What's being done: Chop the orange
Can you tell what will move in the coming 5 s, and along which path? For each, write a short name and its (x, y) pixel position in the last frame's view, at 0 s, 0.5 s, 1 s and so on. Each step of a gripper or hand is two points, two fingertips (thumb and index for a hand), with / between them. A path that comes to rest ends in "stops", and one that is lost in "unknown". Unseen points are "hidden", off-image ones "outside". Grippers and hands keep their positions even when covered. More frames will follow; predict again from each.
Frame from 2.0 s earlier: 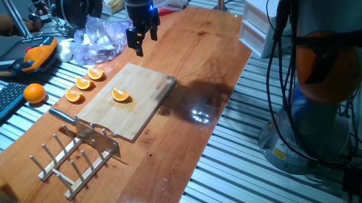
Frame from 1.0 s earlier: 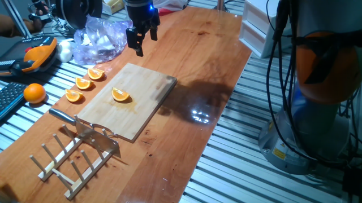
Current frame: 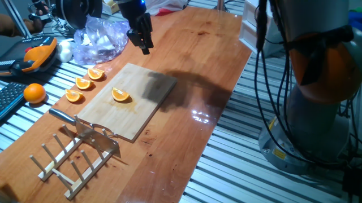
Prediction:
human hand: (41, 13)/(45, 8) (41, 13)/(45, 8) (40, 12)/(45, 7) (37, 9)/(43, 2) (25, 2)/(31, 0) (24, 3)/(29, 0) outside outside outside (24, 3)/(29, 0) outside
gripper: (146, 54)/(150, 48) (148, 51)/(148, 51) (148, 51)/(148, 51) (148, 51)/(148, 51) (148, 51)/(148, 51) (148, 51)/(148, 51) (134, 54)/(134, 54) (133, 74)/(133, 74) (122, 86)/(122, 86) (120, 89)/(120, 89) (120, 88)/(120, 88)

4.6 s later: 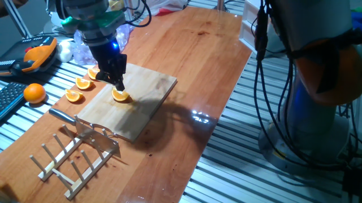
gripper: (120, 89)/(120, 89) (119, 89)/(119, 89) (97, 96)/(98, 95) (82, 113)/(88, 107) (83, 124)/(89, 118) (83, 128)/(90, 122) (81, 125)/(88, 119) (83, 129)/(90, 123) (82, 132)/(89, 127) (83, 133)/(89, 128) (85, 131)/(86, 130)

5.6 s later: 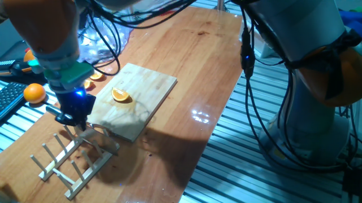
steel cleaver: (89, 131) (90, 119) (93, 106) (100, 91) (106, 89) (112, 86) (112, 87) (112, 88) (112, 84) (114, 82) (116, 80)
gripper: (81, 127)/(81, 126) (81, 113)/(82, 113) (84, 92)/(85, 91) (94, 85)/(94, 85) (105, 81)/(105, 81) (107, 82)/(107, 81) (106, 82)/(107, 82) (106, 82)/(107, 82) (107, 75)/(108, 75) (110, 71)/(111, 71) (111, 74)/(112, 73)

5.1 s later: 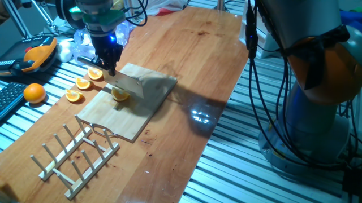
gripper: (111, 74)/(112, 74) (111, 75)/(111, 75) (111, 76)/(111, 76) (111, 78)/(111, 77) (111, 78)/(111, 77) (110, 78)/(111, 78) (110, 78)/(111, 78) (110, 79)/(111, 79) stops

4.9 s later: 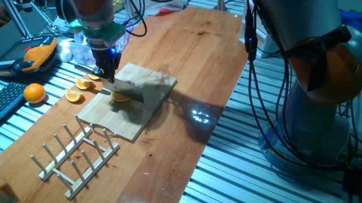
steel cleaver: (116, 86) (116, 87) (117, 87) (117, 88) (118, 89) (119, 90) (121, 91) (123, 93) (121, 93) (118, 92) (116, 92)
gripper: (111, 82)/(111, 82) (111, 83)/(111, 82) (112, 84)/(112, 84) (112, 85)/(112, 85) (112, 86)/(112, 86) (112, 87)/(113, 87) (115, 87)/(115, 87) (117, 89)/(117, 89) (114, 89)/(115, 89) (111, 87)/(111, 87) (110, 87)/(110, 87)

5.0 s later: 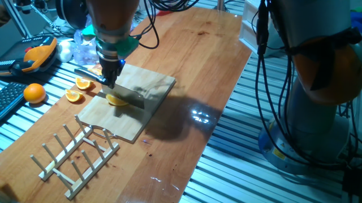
gripper: (110, 87)/(110, 87) (108, 88)/(108, 88) (106, 89)/(106, 89) (105, 88)/(106, 88) (106, 87)/(106, 86) (106, 84)/(106, 84) (105, 85)/(105, 84) (100, 86)/(101, 86) (103, 89)/(104, 89) stops

